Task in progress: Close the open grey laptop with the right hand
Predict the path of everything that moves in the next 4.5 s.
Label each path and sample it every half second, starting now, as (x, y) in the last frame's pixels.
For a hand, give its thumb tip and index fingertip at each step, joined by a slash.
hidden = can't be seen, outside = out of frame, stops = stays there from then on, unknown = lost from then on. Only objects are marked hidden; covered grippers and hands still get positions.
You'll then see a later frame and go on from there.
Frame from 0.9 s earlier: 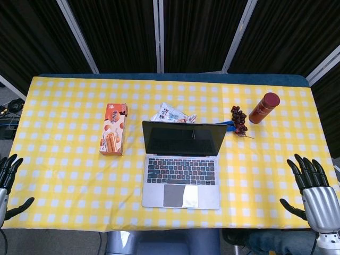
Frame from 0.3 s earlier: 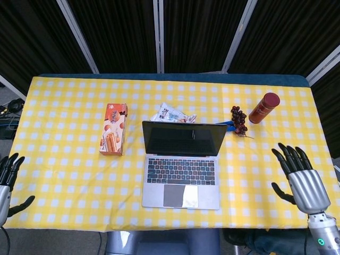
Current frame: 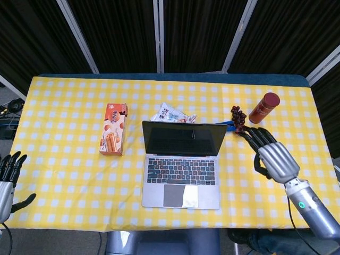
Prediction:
grey laptop: (182, 165) (182, 165) (182, 165) (182, 169) (179, 180) (179, 183) stops
right robot hand: (257, 156)/(239, 133) (229, 131)/(211, 112) (215, 129)/(200, 112) (213, 135)/(200, 130) (207, 158)/(192, 153) (199, 183)/(183, 175) (195, 194)/(181, 188) (195, 199)/(182, 193) (227, 189)/(217, 166) (250, 182)/(242, 146)

